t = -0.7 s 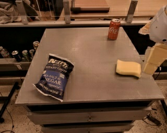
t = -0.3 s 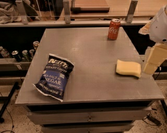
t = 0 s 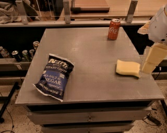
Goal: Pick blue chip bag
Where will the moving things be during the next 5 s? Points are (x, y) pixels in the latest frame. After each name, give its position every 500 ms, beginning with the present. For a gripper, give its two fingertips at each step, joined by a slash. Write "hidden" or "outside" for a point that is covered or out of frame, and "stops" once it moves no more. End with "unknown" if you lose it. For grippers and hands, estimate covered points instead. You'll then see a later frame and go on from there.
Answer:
robot gripper: (138, 31)/(141, 74) (130, 36)/(130, 74) (124, 40)/(121, 75) (119, 42)/(116, 75) (107, 41)/(109, 74) (91, 41)/(98, 75) (75, 43)/(81, 79) (63, 46)/(67, 80) (56, 54)/(58, 79) (52, 62)/(53, 77) (53, 64)/(52, 74)

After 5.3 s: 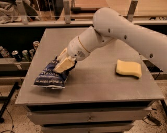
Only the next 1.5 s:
blue chip bag: (55, 73) (61, 66) (65, 58) (66, 54)
robot gripper: (56, 62)/(55, 71) (63, 55)/(62, 63) (69, 46)/(67, 54) (70, 42)/(69, 50)

